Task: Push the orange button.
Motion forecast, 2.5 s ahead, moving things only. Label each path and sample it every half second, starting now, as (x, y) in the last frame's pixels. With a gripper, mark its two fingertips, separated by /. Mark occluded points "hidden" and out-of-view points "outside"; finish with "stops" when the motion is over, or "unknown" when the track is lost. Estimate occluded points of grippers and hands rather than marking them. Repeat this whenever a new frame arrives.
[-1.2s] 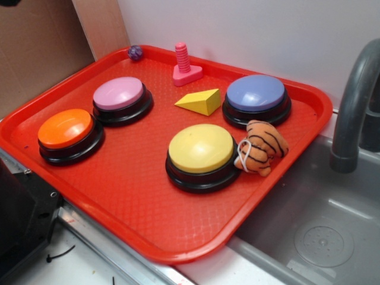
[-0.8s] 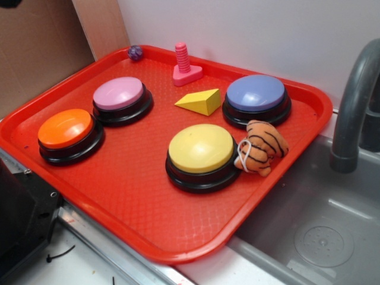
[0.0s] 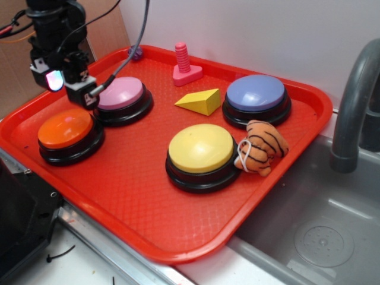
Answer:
robot's right gripper: (59, 86)/(89, 99) (53, 110)/(80, 127) (65, 110)/(91, 126) (58, 79)/(86, 94) (48, 54)/(76, 69) (41, 42)/(70, 56)

